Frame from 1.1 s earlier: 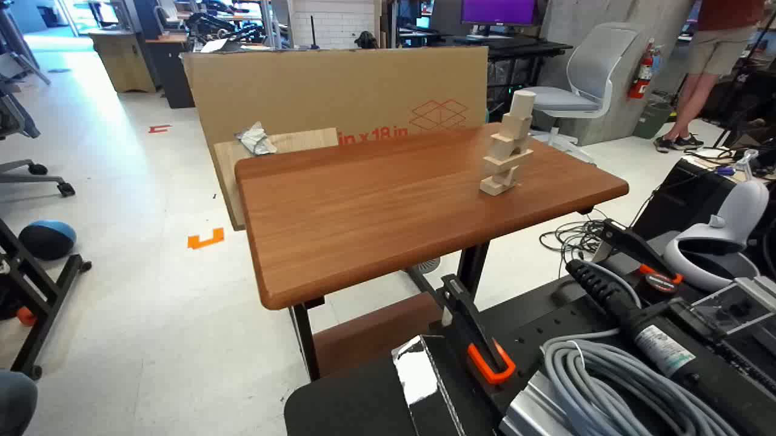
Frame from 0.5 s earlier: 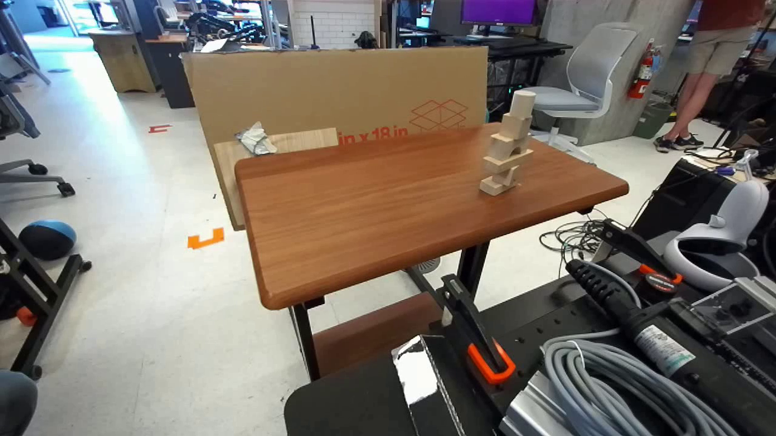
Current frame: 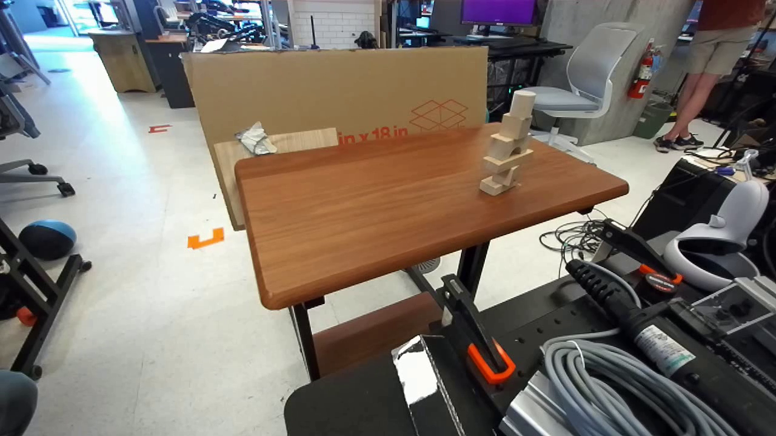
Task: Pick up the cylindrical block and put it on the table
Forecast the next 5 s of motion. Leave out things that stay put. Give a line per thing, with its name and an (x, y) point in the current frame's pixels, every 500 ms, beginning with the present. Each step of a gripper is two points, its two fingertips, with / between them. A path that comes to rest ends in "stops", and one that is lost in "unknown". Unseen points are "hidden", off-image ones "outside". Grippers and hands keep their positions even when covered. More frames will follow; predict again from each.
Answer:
wooden cylindrical block: (523, 104) (523, 104) (523, 104) (523, 104) (523, 104) (523, 104) (523, 104) (536, 85) (552, 60) (550, 75) (538, 105)
gripper: outside outside outside/(622, 1) (590, 62)/(542, 67) (557, 78)/(512, 81) (543, 94)/(501, 99) (532, 104)/(514, 106) (547, 86)/(531, 87) (565, 53)/(550, 54) (560, 76)/(545, 76) (549, 108)/(535, 109)

